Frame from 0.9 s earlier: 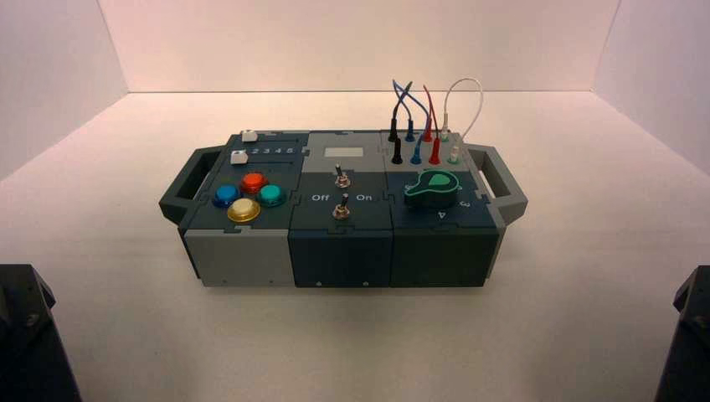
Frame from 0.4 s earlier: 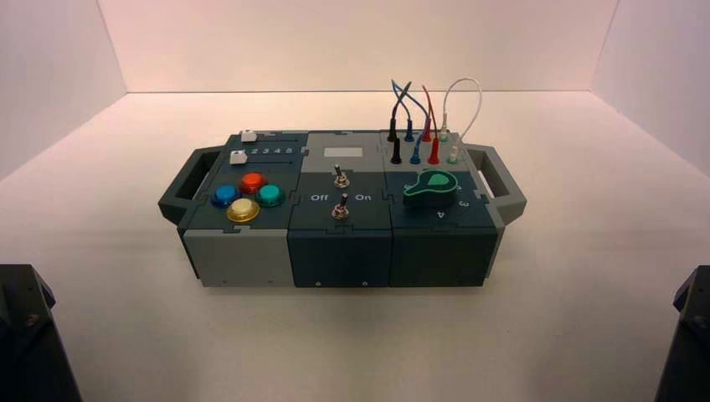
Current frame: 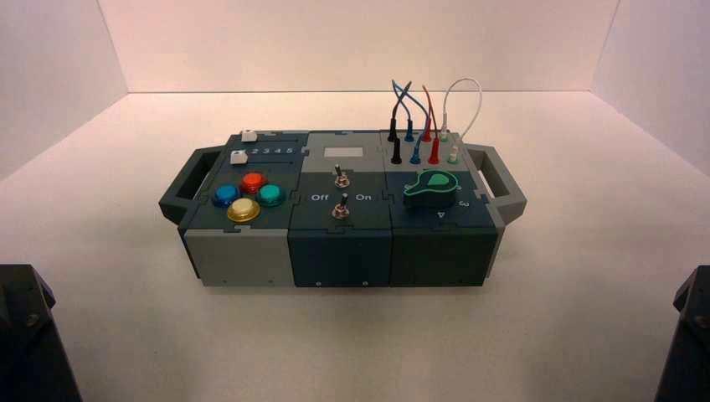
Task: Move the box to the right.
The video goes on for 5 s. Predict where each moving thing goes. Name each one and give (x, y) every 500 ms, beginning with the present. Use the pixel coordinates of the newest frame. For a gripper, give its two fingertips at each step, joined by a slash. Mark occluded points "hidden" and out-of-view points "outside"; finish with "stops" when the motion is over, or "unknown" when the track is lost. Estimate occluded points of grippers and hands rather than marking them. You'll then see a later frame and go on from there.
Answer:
control box with handles: (343, 207) (343, 207) (343, 207) (343, 207) (343, 207) (346, 207) (369, 208) (414, 209) (458, 210) (502, 212) (531, 216)
robot's left gripper: outside (103, 20)/(104, 20) (134, 88)/(135, 88) (137, 142)/(137, 142) (153, 167)/(153, 167) (171, 177)/(171, 177) (194, 185)/(194, 185) (233, 188)/(233, 188) (276, 181)/(277, 181) (314, 180)/(314, 181) (340, 179)/(341, 180)
robot's right gripper: outside outside outside (613, 15)/(613, 15) (619, 18)/(620, 18) (625, 14)/(625, 14) (633, 19)/(633, 19) (650, 18)/(650, 18) (648, 41)/(648, 41) (653, 43)/(653, 43) (653, 43)/(654, 43)

